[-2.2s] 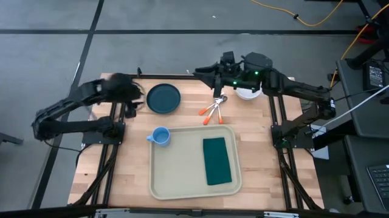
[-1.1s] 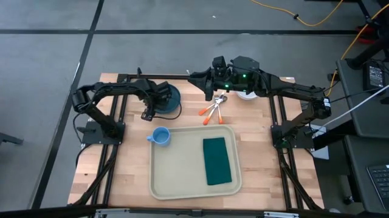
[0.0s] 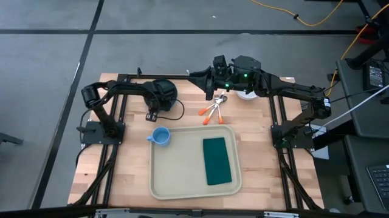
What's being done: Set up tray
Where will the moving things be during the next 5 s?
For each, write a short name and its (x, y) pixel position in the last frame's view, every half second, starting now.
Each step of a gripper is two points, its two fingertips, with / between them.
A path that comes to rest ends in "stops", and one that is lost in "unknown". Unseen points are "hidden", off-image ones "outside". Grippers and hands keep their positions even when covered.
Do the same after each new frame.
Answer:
dark teal plate: (161, 94) (157, 85) (168, 94) (183, 133) (185, 158) (181, 170) (173, 172) (171, 173) stops
robot's left gripper: (156, 109)/(156, 110) (152, 102)/(152, 102) (158, 113)/(158, 113) (166, 145)/(166, 145) (166, 166)/(166, 166) (161, 177)/(161, 177) (156, 183)/(156, 183) (154, 183)/(154, 183) (156, 188)/(154, 189) (159, 184)/(156, 186) (162, 172)/(157, 179)
robot's right gripper: (187, 78)/(189, 74) (187, 78)/(189, 74) (190, 79)/(191, 76) (194, 77)/(195, 73) (194, 78)/(195, 74) (194, 78)/(195, 75) (194, 78)/(195, 75) (194, 78)/(195, 74) (194, 78)/(195, 74) (194, 78)/(195, 74) (194, 82)/(195, 78)

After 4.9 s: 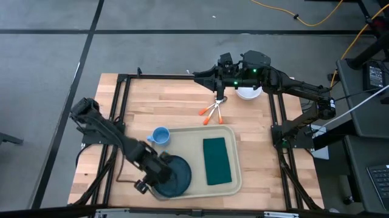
robot's left gripper: (163, 176)/(158, 182) (158, 126)/(158, 135) (150, 91)/(153, 101) (122, 72)/(123, 84) (133, 84)/(134, 94) (139, 87)/(140, 97) (152, 88)/(154, 97) (152, 87)/(154, 96) (151, 84)/(154, 94) stops
robot's right gripper: (194, 79)/(195, 75) (198, 91)/(200, 87) (205, 93)/(208, 89) (214, 94)/(217, 91) (228, 84)/(232, 82) (243, 83)/(248, 81) (236, 86)/(241, 83) (240, 78)/(245, 76) (244, 87)/(249, 85) (241, 94)/(246, 92) (242, 95)/(250, 90)

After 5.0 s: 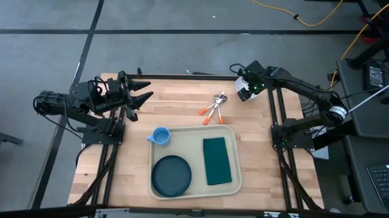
white bowl: (248, 88) (248, 88) (248, 88) (250, 90) (243, 88) (230, 96) (209, 119) (188, 142) (183, 155) (181, 161) (179, 160)
robot's left gripper: (151, 83)/(153, 92) (150, 81)/(153, 89) (149, 79)/(153, 88) (149, 80)/(153, 88) (149, 79)/(152, 87) (128, 76)/(131, 84) (122, 76)/(124, 84) (123, 79)/(125, 88) (123, 78)/(125, 86) (127, 83)/(128, 91) (145, 102)/(145, 111)
robot's right gripper: (242, 95)/(250, 90) (241, 97)/(248, 91) (241, 100)/(247, 93) (242, 98)/(243, 98) (239, 96)/(239, 95) (220, 108)/(221, 108) (202, 147)/(202, 147) (184, 156)/(184, 156) (187, 170)/(187, 169) (193, 175)/(193, 175) (192, 166)/(192, 165)

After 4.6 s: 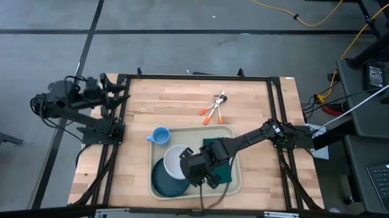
white bowl: (180, 162) (179, 159) (182, 158) (183, 157) (182, 156) (182, 158) (181, 158) (181, 159) (179, 154) (173, 150) (169, 155)
robot's left gripper: (131, 88)/(132, 96) (148, 108)/(148, 117) (152, 121)/(149, 130) (159, 144)/(152, 151) (166, 158)/(159, 163) (170, 157)/(163, 161) (168, 161)/(164, 163) (167, 164)/(167, 165) (167, 163)/(167, 163) (162, 160)/(162, 160) (154, 164)/(154, 164)
robot's right gripper: (193, 173)/(193, 173) (193, 167)/(192, 167) (197, 169)/(197, 168) (197, 168)/(196, 167) (196, 168)/(196, 167) (196, 169)/(196, 168) (195, 169)/(195, 169) (195, 170)/(194, 169) (195, 173)/(188, 166) (187, 170)/(179, 160) (187, 166)/(183, 156)

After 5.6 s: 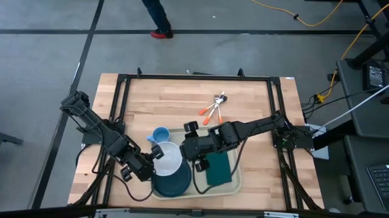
white bowl: (165, 159) (170, 169) (170, 173) stops
robot's left gripper: (152, 168)/(152, 168) (156, 179)/(156, 179) (159, 184)/(159, 184) (158, 186)/(158, 186) (159, 186)/(159, 186) (160, 185)/(158, 187) (162, 184)/(158, 188) (163, 183)/(159, 188) (164, 158)/(162, 165) (149, 118)/(149, 126) (133, 101)/(133, 108)
robot's right gripper: (185, 153)/(183, 144) (184, 142)/(182, 133) (184, 139)/(182, 130) (183, 139)/(182, 130) (181, 139)/(180, 130) (181, 139)/(180, 130) (181, 139)/(180, 130) (181, 142)/(179, 133) (184, 140)/(183, 130) (195, 126)/(195, 115) (203, 112)/(204, 101)

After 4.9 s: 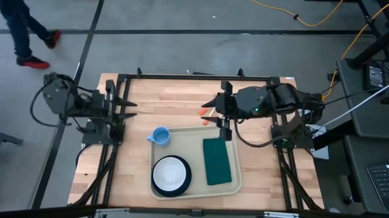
robot's left gripper: (137, 105)/(137, 113) (116, 82)/(115, 89) (113, 76)/(113, 83) (124, 81)/(126, 87) (132, 90)/(135, 96) (132, 89)/(135, 95) (134, 93)/(135, 99) (125, 94)/(125, 98) (121, 99)/(120, 103) (75, 136)/(70, 139) (102, 119)/(99, 123)
robot's right gripper: (201, 117)/(202, 107) (218, 87)/(221, 77) (214, 94)/(216, 85) (213, 91)/(215, 84) (212, 97)/(215, 90) (211, 95)/(214, 89) (213, 97)/(214, 90) (215, 99)/(214, 92) stops

